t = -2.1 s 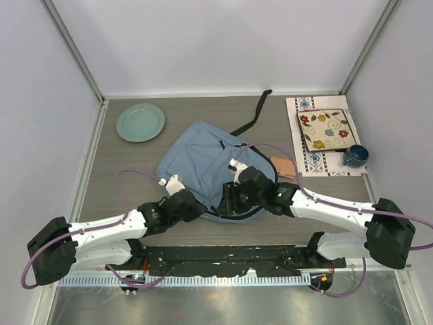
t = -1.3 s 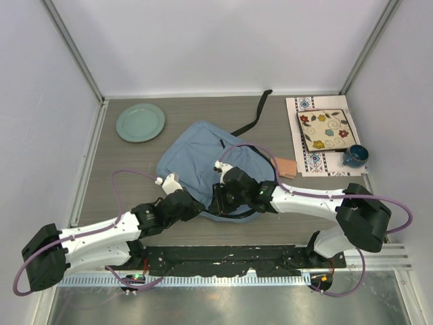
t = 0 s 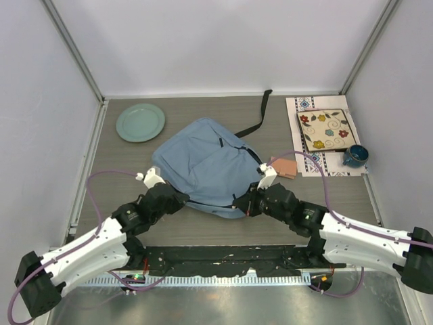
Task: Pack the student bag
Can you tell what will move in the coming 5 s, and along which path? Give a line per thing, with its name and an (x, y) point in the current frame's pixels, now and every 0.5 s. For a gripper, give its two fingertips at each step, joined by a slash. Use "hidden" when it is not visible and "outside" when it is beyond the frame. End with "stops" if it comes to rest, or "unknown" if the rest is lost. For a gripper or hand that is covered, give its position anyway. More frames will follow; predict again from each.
blue backpack: (208, 168) (208, 171) (206, 171) (207, 169) (206, 168) (202, 172) (201, 173) (199, 174) stops
robot's left gripper: (186, 196)/(186, 196) (175, 198)/(188, 189) (198, 223)/(216, 211) (218, 212)/(229, 198) (217, 204)/(217, 204) (195, 206)/(195, 206) (172, 214)/(179, 204) (200, 194)/(224, 197) (220, 201)/(239, 218) (228, 203)/(241, 217) (235, 212)/(235, 212)
robot's right gripper: (235, 201)/(235, 201) (235, 203)/(235, 202) (234, 202)/(235, 202) (235, 202)/(236, 202) (236, 202)/(237, 202) (241, 201)/(241, 201) (242, 200)/(243, 200) (241, 200)/(242, 200) (242, 200)/(243, 200) stops

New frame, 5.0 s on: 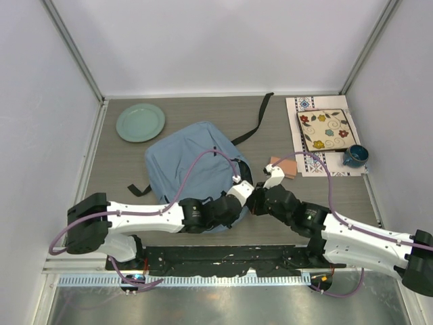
blue backpack: (198, 176) (199, 179) (199, 179) (201, 178) (202, 179) (201, 182) (201, 184) (200, 184) (205, 183) (212, 182) (212, 182)
robot's left gripper: (235, 212)/(235, 213) (230, 218)/(231, 218) (210, 216)/(226, 226) (239, 200)/(262, 215) (250, 203)/(258, 209) (241, 216)/(241, 216) (233, 222)/(233, 222) (231, 226)/(232, 227) (216, 219)/(235, 229) (178, 193)/(201, 194) (180, 189)/(205, 192)
robot's right gripper: (245, 199)/(245, 198) (251, 185)/(251, 186) (251, 179)/(252, 179) (256, 183)/(256, 183) (257, 184)/(258, 184) (253, 185)/(253, 185) (247, 179)/(247, 179) (244, 170)/(244, 170) (252, 166)/(252, 166) (257, 176)/(268, 179) (249, 176)/(262, 179)

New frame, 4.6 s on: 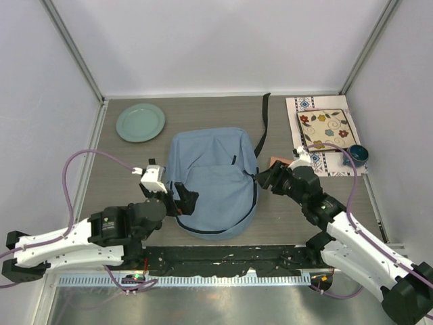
robot's left gripper: (175, 191)/(199, 193) (179, 185)/(204, 185) (205, 161)/(230, 159) (222, 158)/(246, 157) (225, 158)/(247, 158) (229, 162)/(247, 162) (231, 163)/(243, 164) (236, 163)/(237, 164) (232, 164)/(232, 164) (229, 162)/(229, 162) (225, 162)/(242, 162)
robot's right gripper: (256, 176)/(268, 179) (249, 180)/(261, 183) (252, 184)/(256, 185) (252, 182)/(262, 185) (266, 169)/(281, 175) (268, 170)/(283, 176) (268, 170)/(283, 177) (268, 170)/(283, 177) (261, 172)/(274, 177) (245, 170)/(254, 171) (250, 170)/(259, 171)

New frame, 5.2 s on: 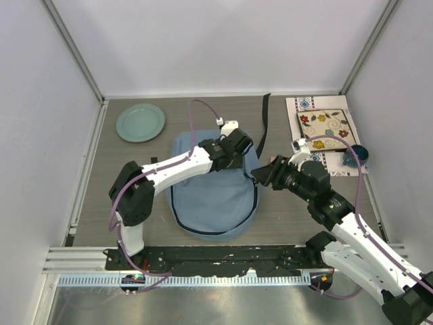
robot's left gripper: (228, 163)/(238, 162) (233, 163)/(233, 163) (231, 160)/(231, 160) (231, 160)/(231, 160) (228, 161)/(235, 160) (229, 160)/(234, 159) (228, 160)/(229, 160) stops
robot's right gripper: (252, 171)/(261, 172) (254, 173)/(262, 174) (247, 175)/(255, 176) (238, 176)/(247, 177) (240, 177)/(241, 177) stops

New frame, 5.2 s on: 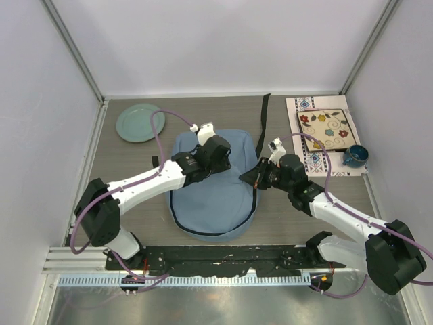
robot's left gripper: (219, 163)/(228, 161) (224, 163)/(230, 162) (229, 163)/(230, 163) (229, 158)/(229, 158) (223, 170)/(226, 170) (227, 167)/(235, 164) (227, 169)/(235, 167) (229, 169)/(233, 168) stops
robot's right gripper: (240, 178)/(241, 178) (241, 177)/(241, 177) (241, 178)/(241, 178) (242, 180)/(242, 180) (245, 184)/(245, 184) (244, 186)/(244, 186) stops

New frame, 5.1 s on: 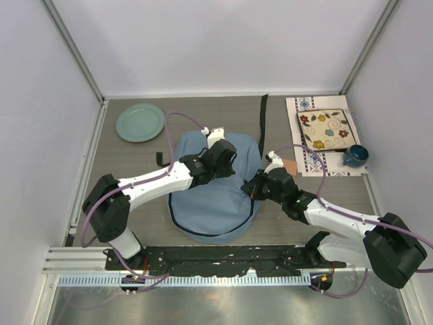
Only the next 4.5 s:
robot's left gripper: (231, 168)/(231, 168) (226, 169)/(227, 168) (211, 169)/(211, 169) (187, 166)/(187, 166) (166, 166)/(166, 166) (184, 165)/(198, 161) (204, 167)/(218, 166) (200, 172)/(214, 174) (203, 175)/(206, 176) (202, 173)/(202, 173)

